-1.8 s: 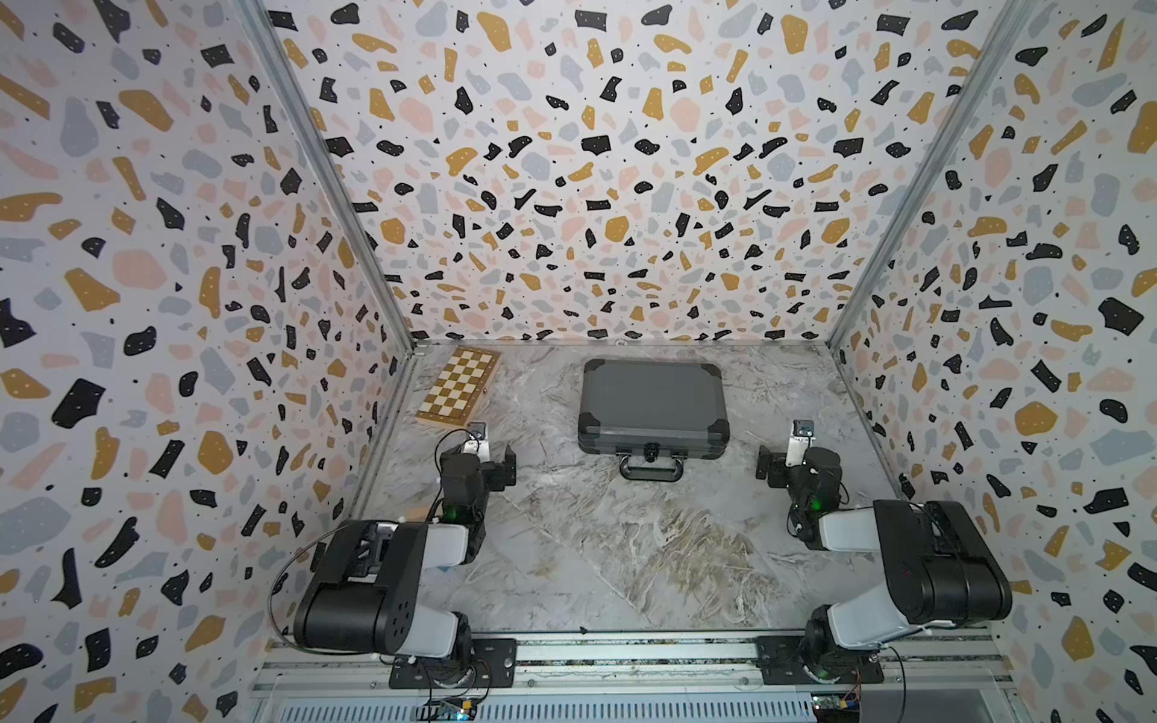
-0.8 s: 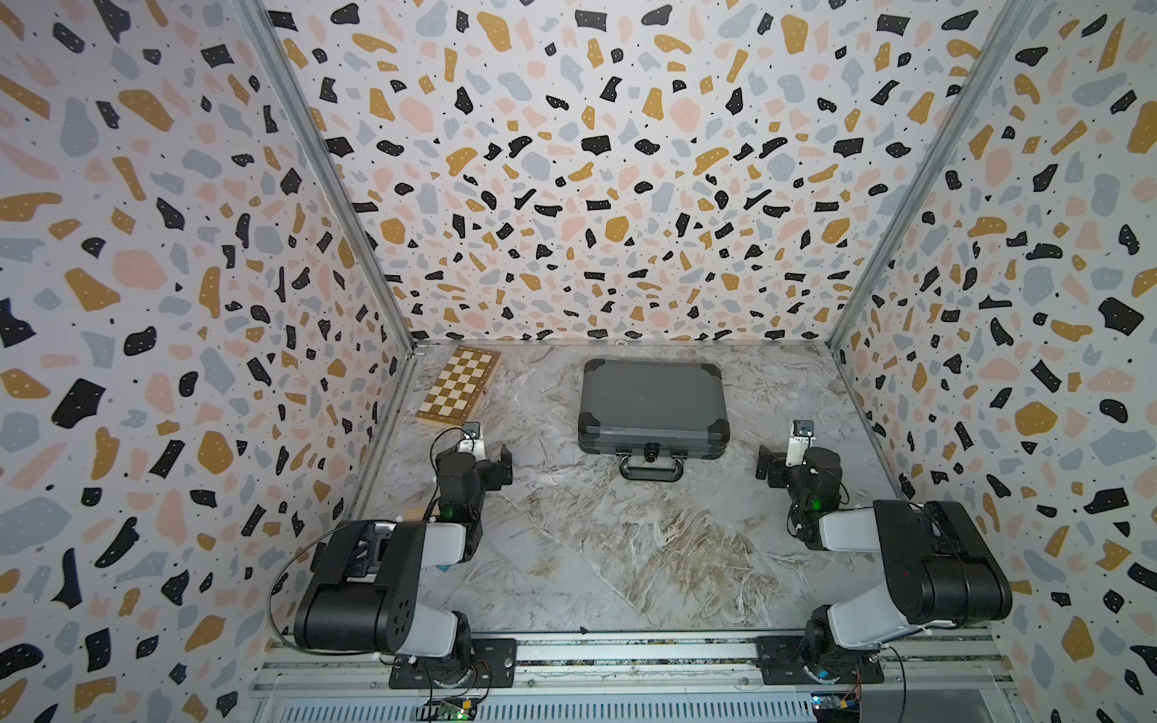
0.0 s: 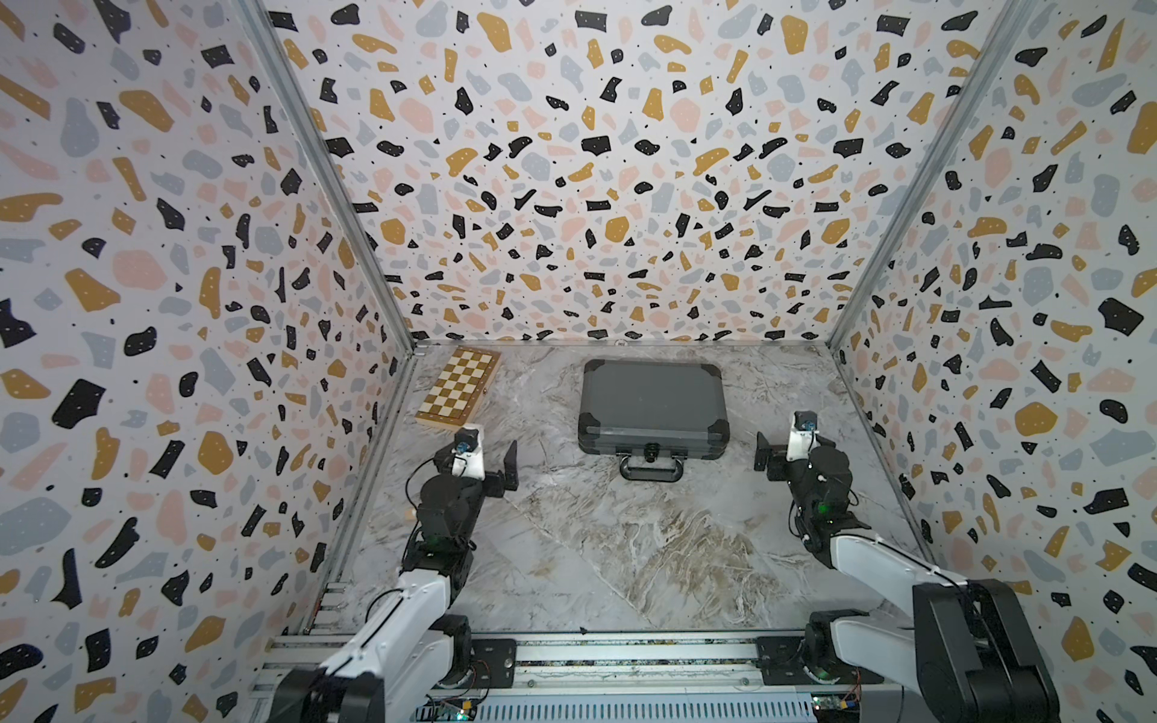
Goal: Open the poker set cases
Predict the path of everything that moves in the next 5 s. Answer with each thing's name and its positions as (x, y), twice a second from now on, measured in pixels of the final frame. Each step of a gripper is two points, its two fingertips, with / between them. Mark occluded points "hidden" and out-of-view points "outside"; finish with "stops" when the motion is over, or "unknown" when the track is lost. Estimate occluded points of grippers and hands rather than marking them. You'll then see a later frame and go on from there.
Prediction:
left gripper: (450, 441)/(515, 439) (501, 436)/(536, 437) (502, 442)/(522, 441) (481, 470)/(498, 463) (488, 476)/(506, 470) (501, 470)/(521, 467) (507, 468)/(525, 466) stops
right gripper: (757, 432)/(819, 432) (785, 438)/(831, 457) (775, 441)/(803, 449) (754, 446)/(773, 435) (732, 445)/(749, 428) (712, 435)/(730, 419) (709, 429)/(731, 415) (707, 432)/(726, 418) (701, 431)/(722, 415) (700, 408)/(720, 394) (707, 416)/(727, 399)

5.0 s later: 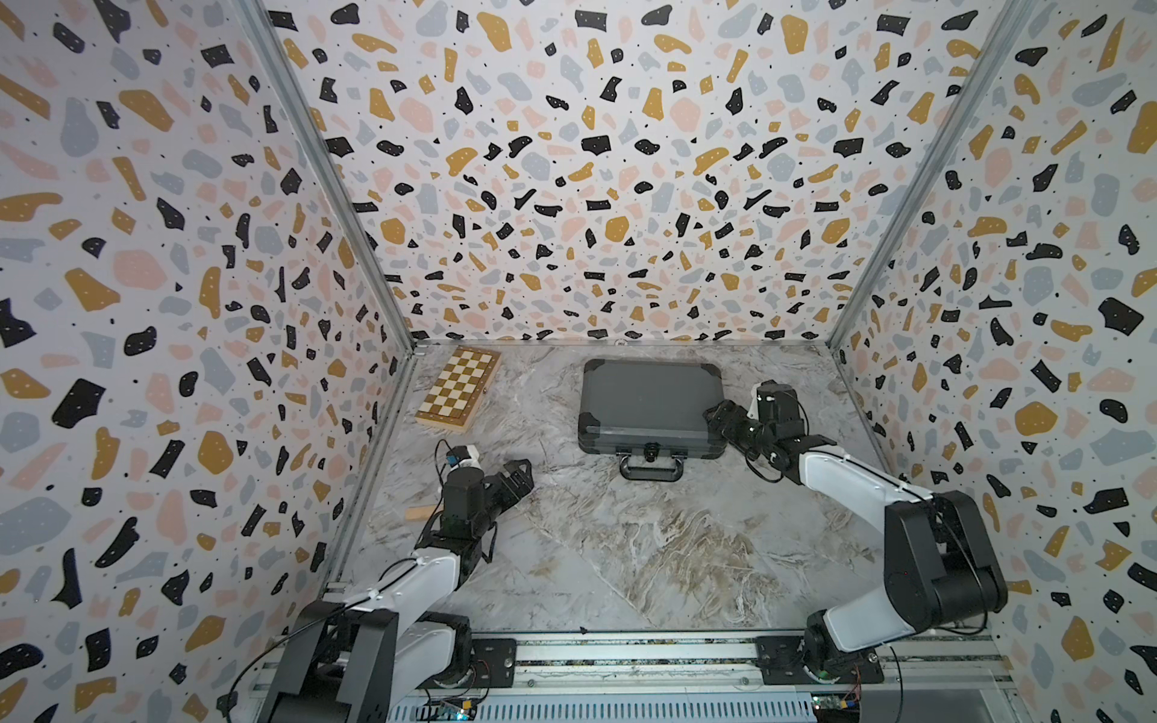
right gripper: (707, 416)/(727, 399) (695, 428)/(718, 413) (678, 428)/(704, 412) (675, 413)/(698, 397) (684, 416)/(704, 399) (688, 430)/(704, 414) (688, 435)/(701, 420) (690, 436)/(702, 422) (692, 436)/(703, 423) (692, 437)/(703, 424) (686, 443)/(695, 428)

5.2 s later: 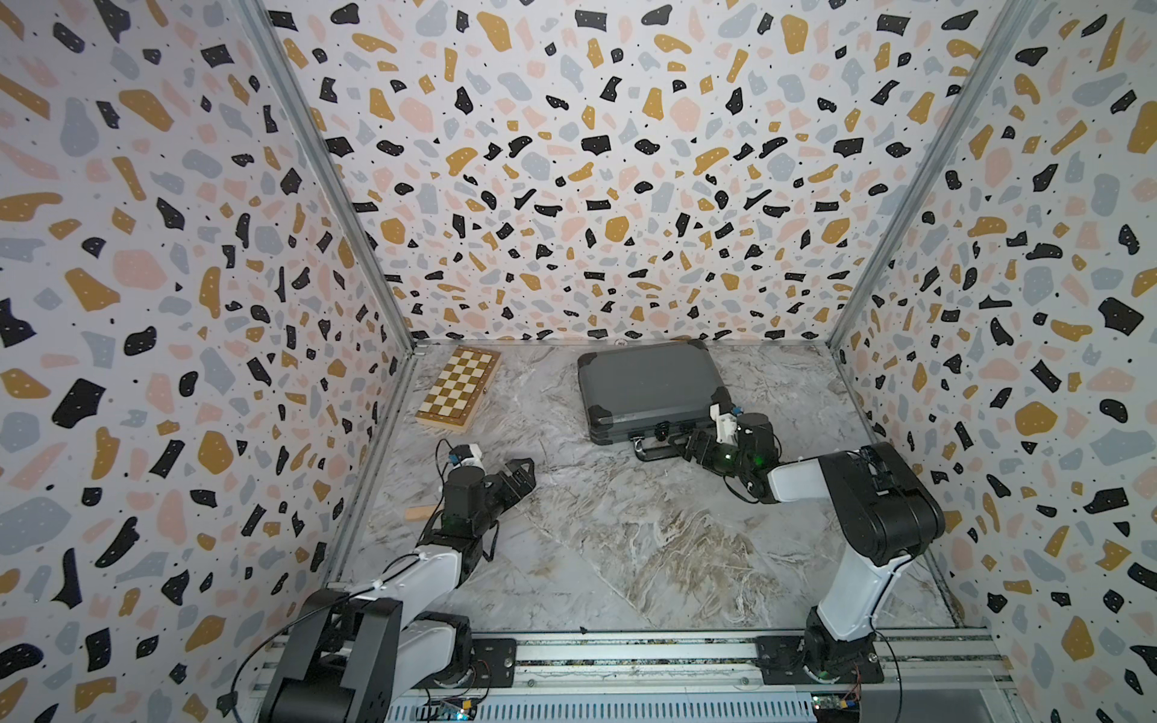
left gripper: (513, 461)/(533, 459) (515, 461)/(535, 459) (515, 459)/(535, 459) (514, 456)/(534, 453) (581, 446)/(596, 443) (638, 461)/(645, 474) (656, 460)/(660, 472) (672, 448)/(678, 459) (678, 443)/(683, 452) stops

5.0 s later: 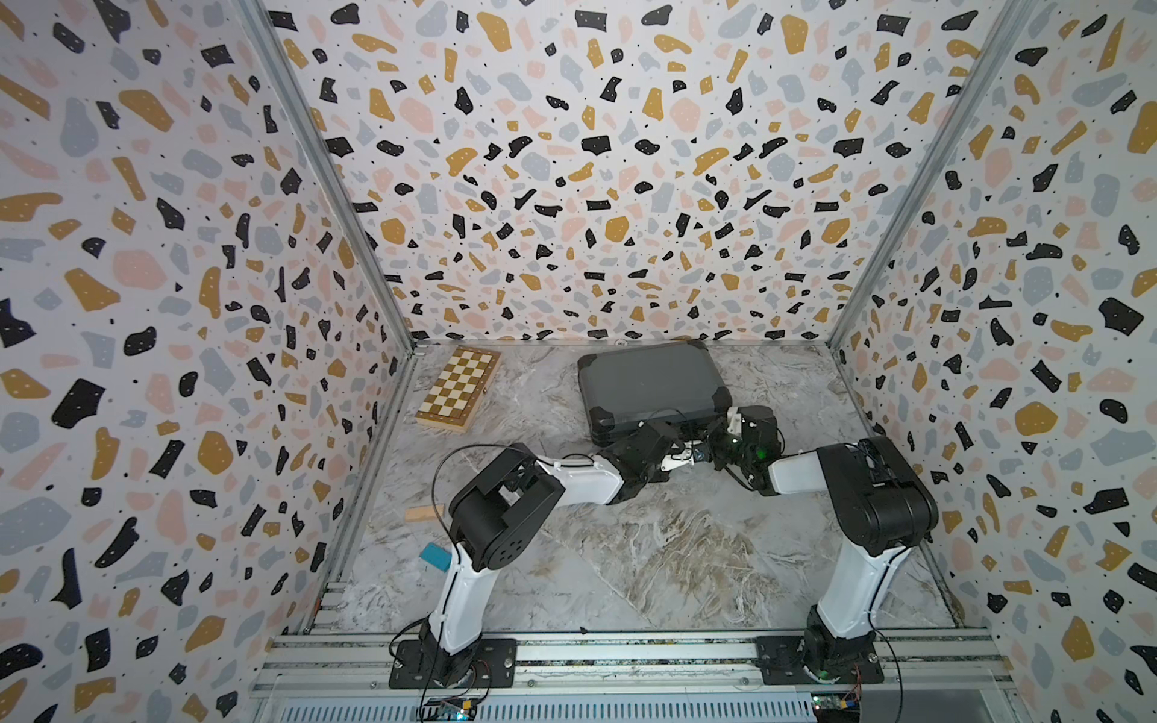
dark grey poker case: (653, 392) (648, 404) (641, 414) (633, 419) stops
right gripper: (700, 441)/(707, 428) (701, 435)/(710, 421) (714, 442)/(718, 431) (705, 441)/(708, 432) (688, 442)/(692, 432) (682, 444)/(687, 433) (680, 445)/(686, 434) (678, 445)/(685, 434) (676, 445)/(684, 434) (678, 446)/(685, 435) (685, 436)/(690, 426)

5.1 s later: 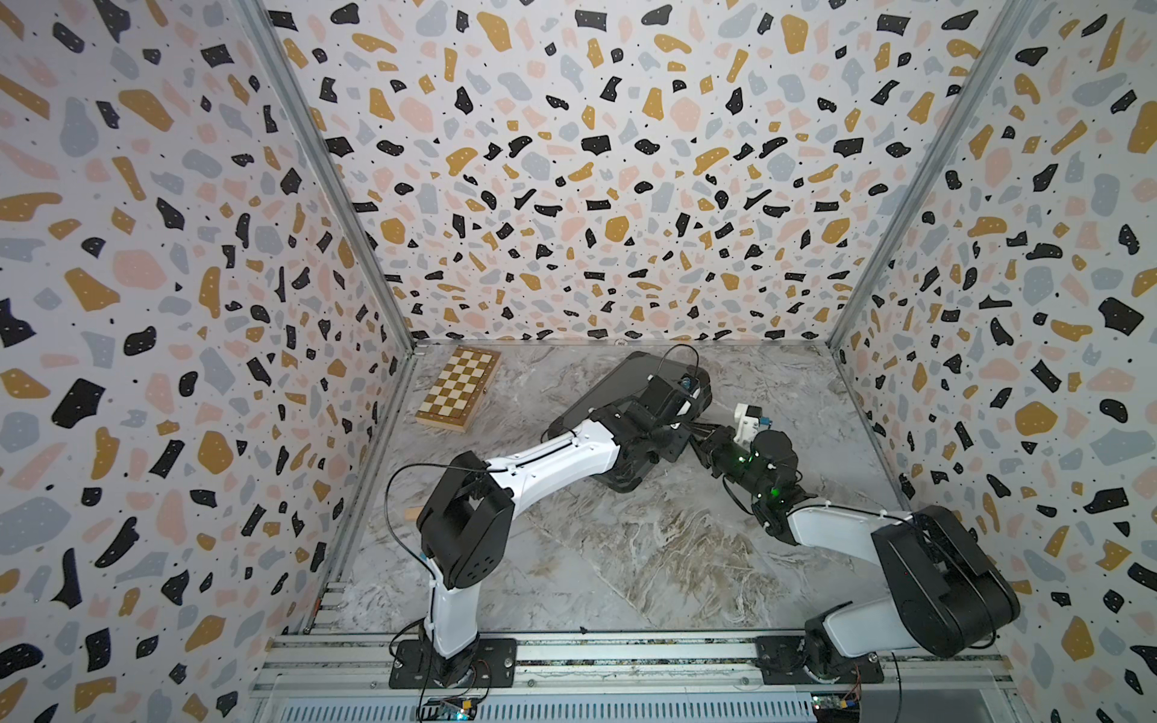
left gripper: (674, 445)/(682, 448) (673, 452)/(680, 455) (672, 446)/(679, 450) (671, 444)/(678, 447) (671, 437)/(678, 441) (670, 437)/(677, 441) (668, 441)/(675, 444) (665, 450)/(673, 454) (658, 483)/(665, 484) (658, 478)/(666, 476) (658, 463)/(669, 450)
right gripper: (687, 434)/(691, 423) (687, 443)/(691, 434) (681, 446)/(687, 437) (678, 444)/(683, 435) (676, 439)/(683, 428) (676, 439)/(682, 428) (682, 433)/(687, 422) (700, 414)/(703, 403) (739, 427)/(741, 419) (734, 437)/(736, 430) (729, 441)/(730, 434)

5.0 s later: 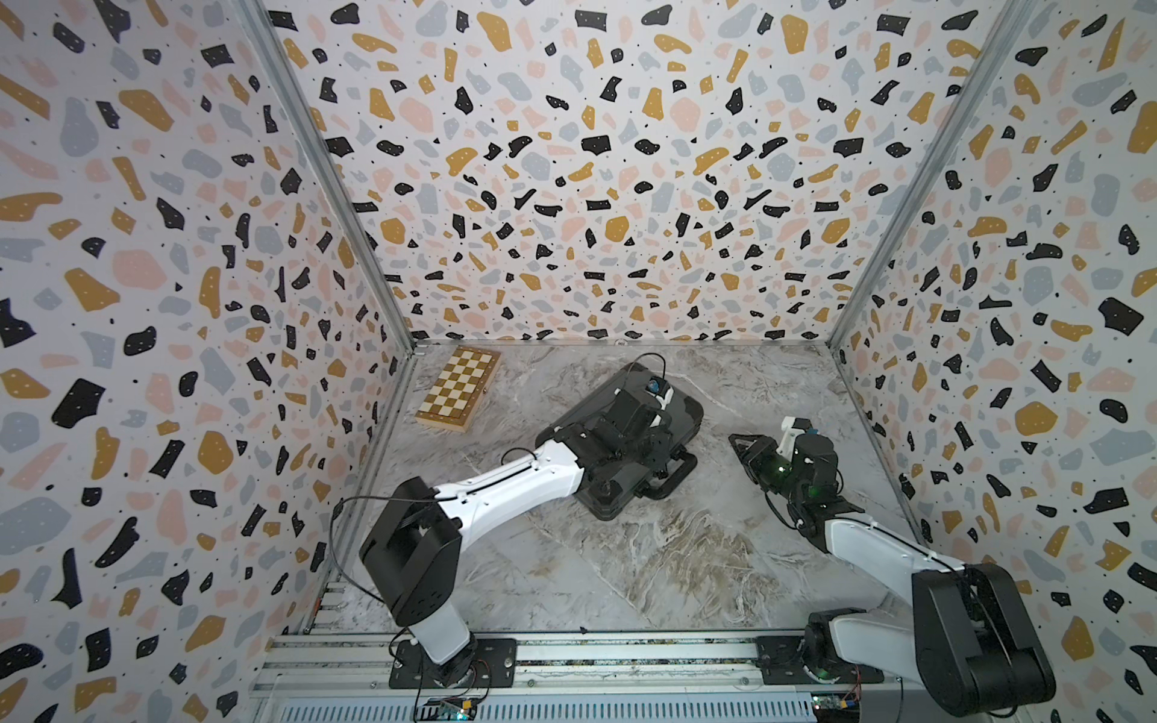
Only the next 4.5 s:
dark grey poker case: (620, 439) (620, 439) (620, 439) (620, 439) (622, 435) (632, 417) (636, 408) stops
left gripper: (658, 463)/(669, 450) (615, 457)/(622, 437) (596, 461)/(602, 442) (578, 464)/(582, 446) (573, 457)/(577, 439) (574, 417)/(577, 403) (574, 409)/(577, 395) (572, 429)/(571, 412) (576, 435)/(572, 416) (582, 434)/(577, 418)
right gripper: (729, 441)/(730, 434) (720, 412)/(725, 405) (702, 406)/(710, 396) (684, 400)/(695, 387) (684, 398)/(696, 386) (693, 402)/(702, 390) (692, 414)/(702, 403) (692, 428)/(703, 415) (690, 440)/(699, 424) (673, 452)/(680, 434)

